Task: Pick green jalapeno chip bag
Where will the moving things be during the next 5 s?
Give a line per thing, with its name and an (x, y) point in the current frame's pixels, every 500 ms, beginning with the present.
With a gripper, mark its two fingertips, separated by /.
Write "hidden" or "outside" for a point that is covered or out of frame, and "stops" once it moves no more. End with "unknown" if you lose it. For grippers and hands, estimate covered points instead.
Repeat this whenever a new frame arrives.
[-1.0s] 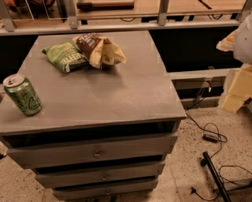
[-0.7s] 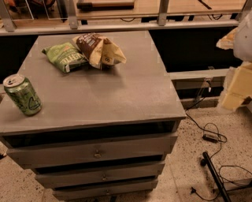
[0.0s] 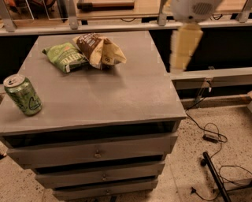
robot gripper: (176, 73)/(165, 6) (137, 56)/(128, 0) (127, 56)/(116, 0) (117, 59)/(102, 2) (97, 62)/(74, 10) (84, 61)/(59, 16) (74, 63)/(48, 22) (68, 67)/(43, 28) (67, 71)/(43, 37) (66, 70)/(54, 48) (68, 67)/(64, 58)

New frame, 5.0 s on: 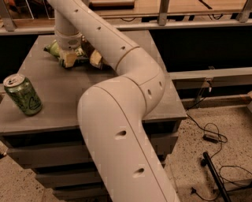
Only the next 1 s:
green jalapeno chip bag: (67, 53) (69, 47) (76, 31)
robot gripper: (68, 67)/(64, 58) (69, 57)/(65, 49) (70, 32)/(66, 23)

